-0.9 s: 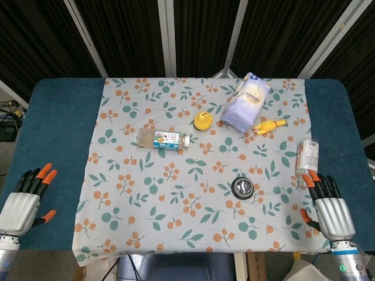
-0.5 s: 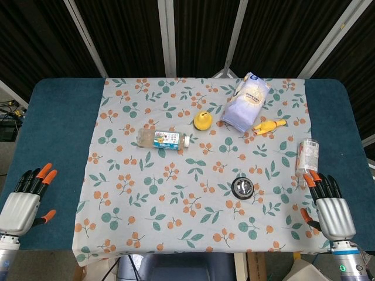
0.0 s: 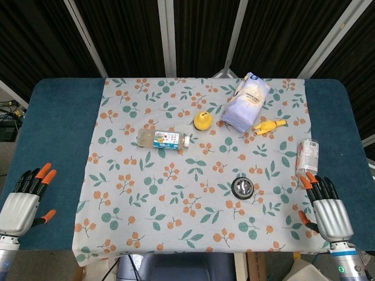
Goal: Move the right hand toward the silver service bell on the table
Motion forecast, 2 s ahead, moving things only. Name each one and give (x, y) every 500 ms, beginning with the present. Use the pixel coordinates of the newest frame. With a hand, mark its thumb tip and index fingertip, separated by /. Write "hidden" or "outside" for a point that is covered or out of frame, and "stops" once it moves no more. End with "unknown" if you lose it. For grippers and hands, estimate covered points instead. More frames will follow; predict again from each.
right hand: (300, 211)/(300, 176) (288, 204)/(277, 179) (266, 202)/(255, 179) (259, 201)/(250, 179) (256, 204)/(245, 181)

